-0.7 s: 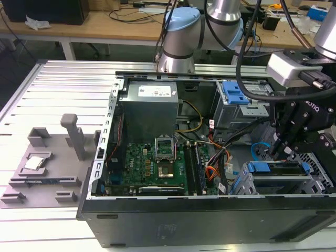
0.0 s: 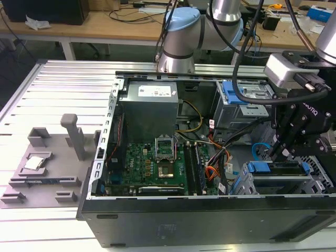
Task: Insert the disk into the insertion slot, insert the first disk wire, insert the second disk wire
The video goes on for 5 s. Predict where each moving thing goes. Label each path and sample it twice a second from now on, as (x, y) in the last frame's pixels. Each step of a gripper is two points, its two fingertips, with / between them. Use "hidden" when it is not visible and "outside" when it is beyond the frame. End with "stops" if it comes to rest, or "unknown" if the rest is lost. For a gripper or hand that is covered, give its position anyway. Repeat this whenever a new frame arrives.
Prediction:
gripper: (277, 158)/(279, 160) (276, 158)/(278, 160) (280, 159)/(281, 162) (281, 161)/(283, 164) stops

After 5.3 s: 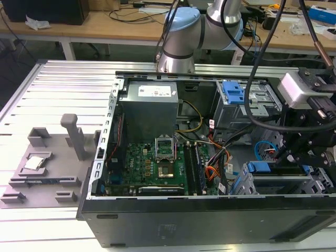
gripper: (282, 160)/(283, 163) (281, 161)/(283, 164) (282, 163)/(283, 166) (282, 166)/(284, 169) (281, 166)/(283, 169) (281, 166)/(283, 169) (280, 165)/(283, 170) (283, 161)/(286, 167) (286, 156)/(290, 163) (290, 155)/(290, 155) (290, 153)/(290, 154)

